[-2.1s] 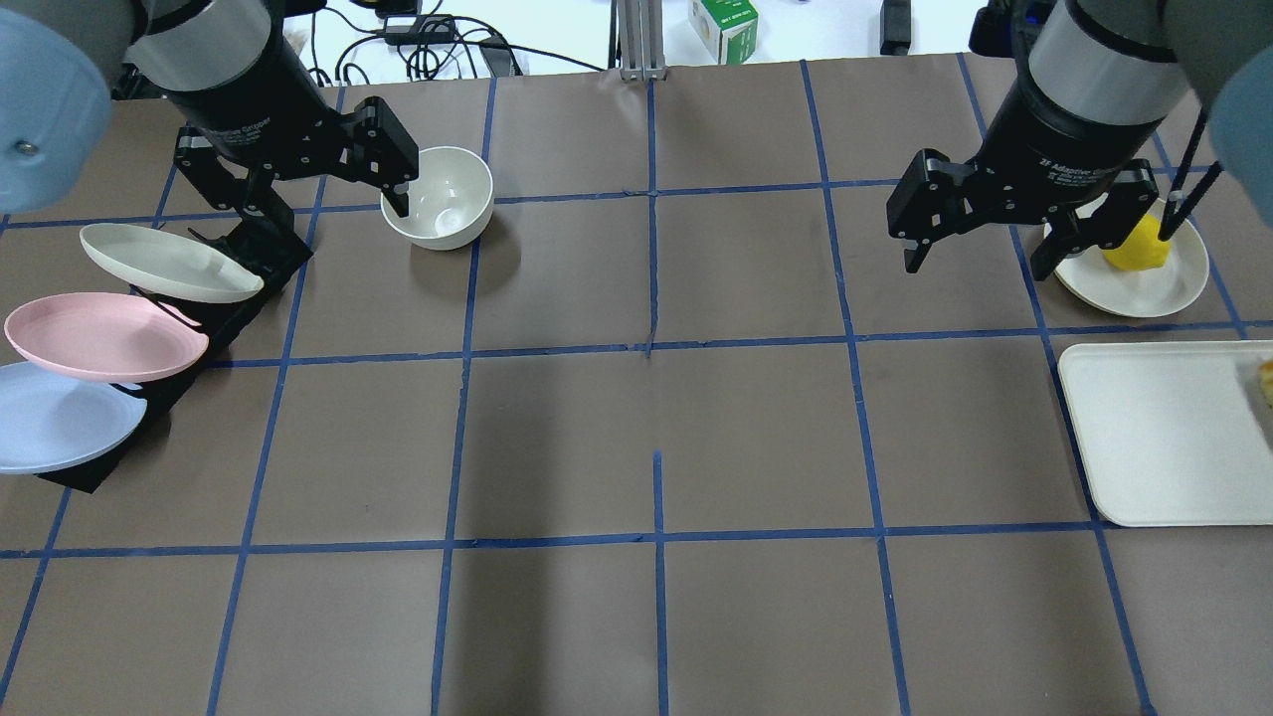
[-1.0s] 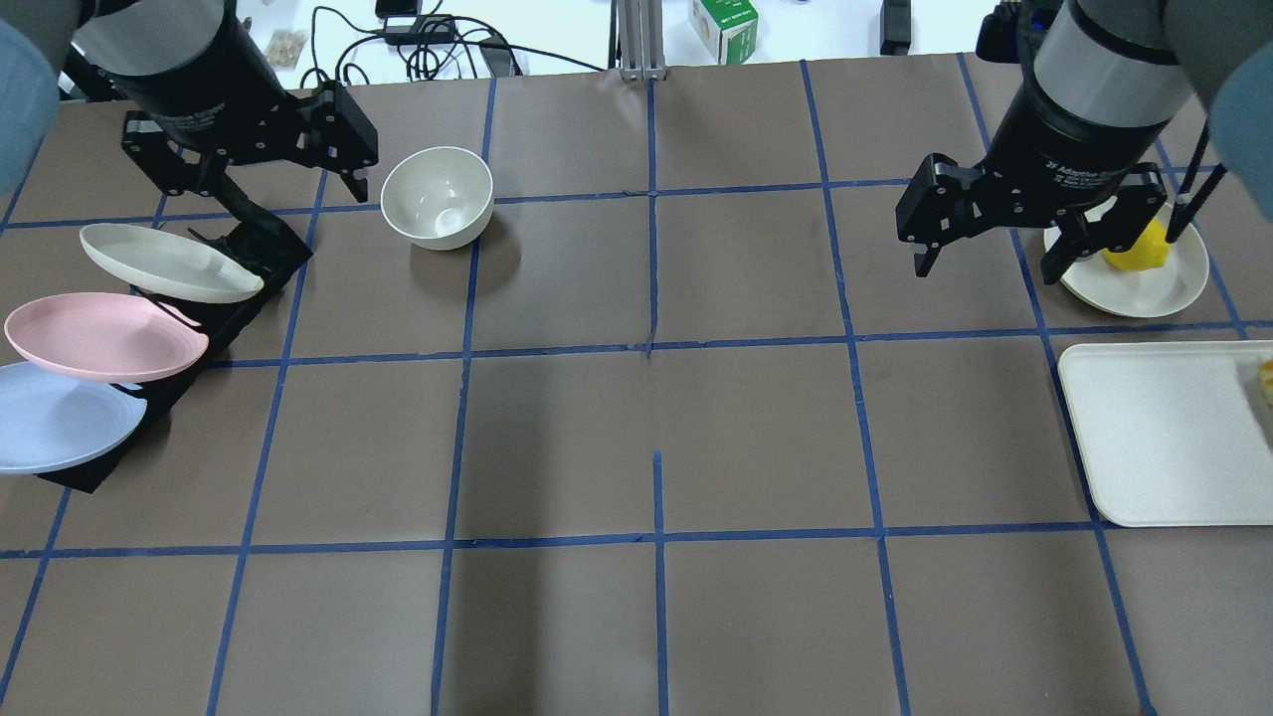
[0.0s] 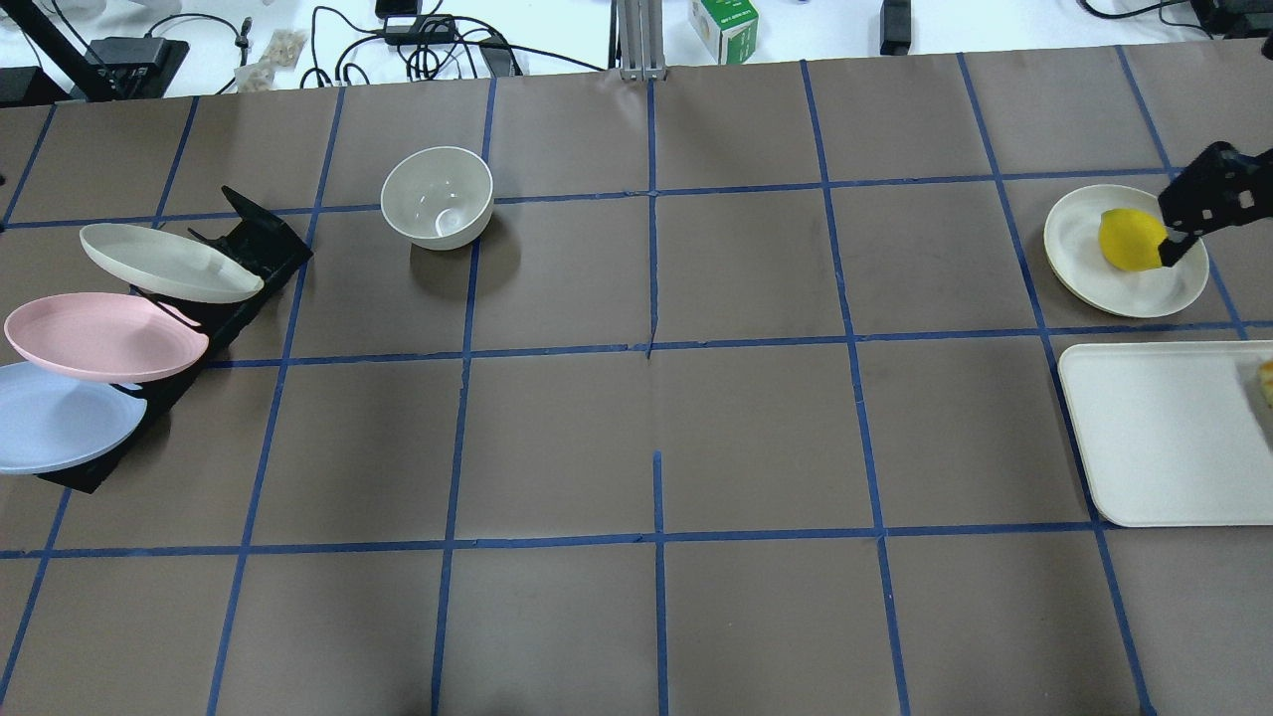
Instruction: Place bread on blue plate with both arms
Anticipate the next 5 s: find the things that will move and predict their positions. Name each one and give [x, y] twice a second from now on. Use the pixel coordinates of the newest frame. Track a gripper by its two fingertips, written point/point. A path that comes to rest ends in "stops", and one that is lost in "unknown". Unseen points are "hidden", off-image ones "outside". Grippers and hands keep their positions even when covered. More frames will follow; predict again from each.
blue plate: [52, 418] [52, 418] [52, 418] [52, 418] [52, 418] [45, 413] [13, 401] hidden hidden hidden [235, 225]
ridged yellow bread: [1269, 382] [1269, 382] [1269, 382] [1269, 382] [1269, 382] [1269, 382] [1269, 385] hidden hidden hidden [1050, 280]
robot's left gripper: outside outside outside outside outside outside outside outside outside outside [94, 268]/[94, 268]
robot's right gripper: [1172, 258]/outside outside outside outside outside outside outside outside outside [1232, 317]/[1244, 316] [1081, 295]/[1093, 294]

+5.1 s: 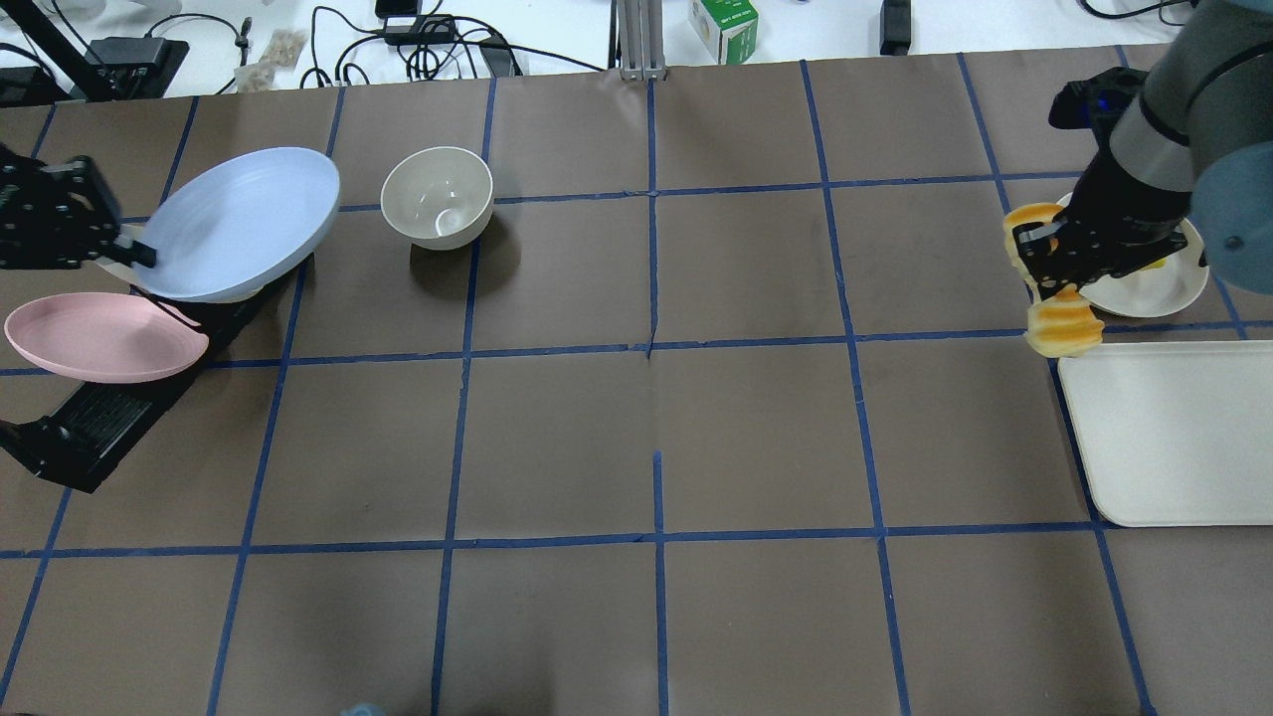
blue plate: [235, 225] [366, 260] [497, 295] [628, 330] [647, 333] [654, 340] stops
ridged yellow bread: [1050, 280] [1010, 284] [970, 288] [929, 292] [869, 282] [773, 275] [693, 283] [657, 320] [646, 339] [648, 344] [652, 347]
robot's left gripper: [142, 263]/[142, 263] [376, 281]/[376, 281] [511, 321]/[511, 321] [568, 339]/[568, 339] [580, 355]/[583, 354] [544, 324]/[585, 307] [407, 248]/[479, 223] [318, 213]/[411, 193] [331, 219]/[431, 208] [311, 239]/[412, 233] [348, 239]/[445, 219]
robot's right gripper: [1056, 295]/[1068, 294] [993, 303]/[1005, 303] [966, 308]/[978, 308] [932, 307]/[944, 307] [868, 295]/[880, 297] [765, 276]/[775, 278] [695, 292]/[705, 294] [661, 327]/[671, 328] [652, 348]/[661, 349] [646, 364]/[656, 365] [628, 348]/[675, 353]

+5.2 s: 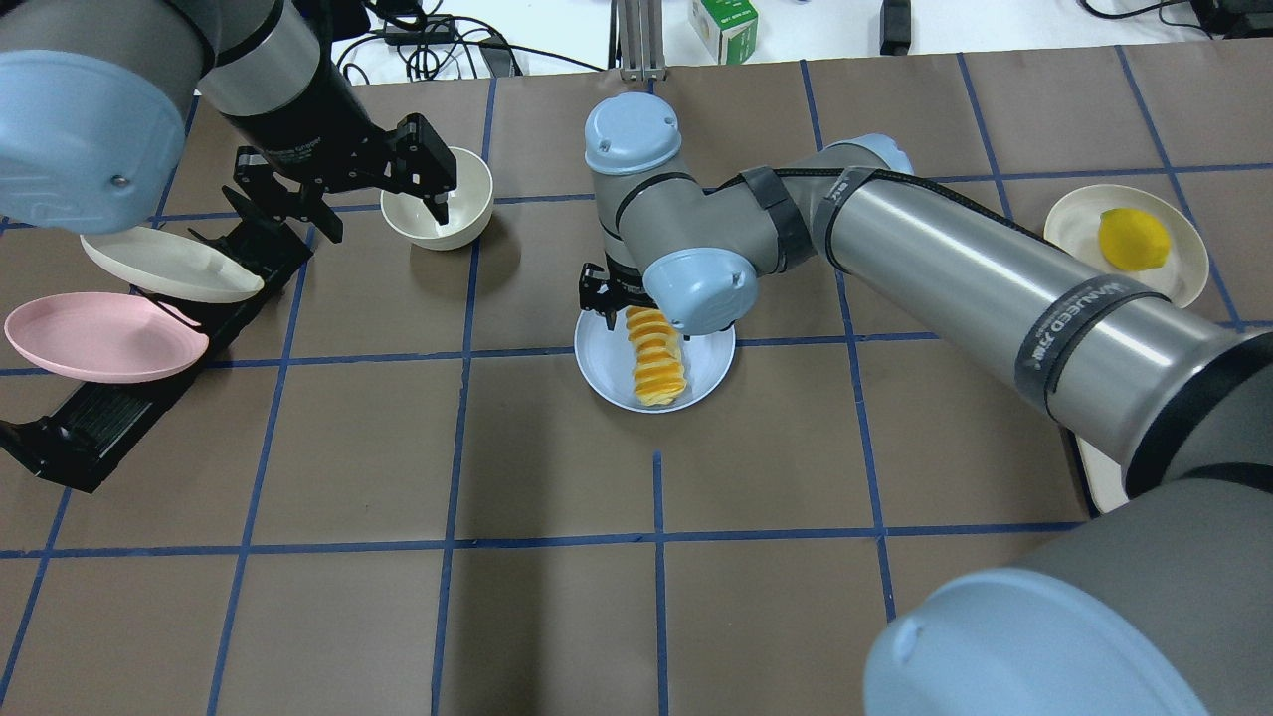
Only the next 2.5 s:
robot's right gripper: [623, 331]/[687, 340] [696, 256]/[774, 269] [835, 230]/[932, 234] [896, 247]/[1011, 253] [894, 272]/[1008, 277] [893, 272]/[1007, 277]

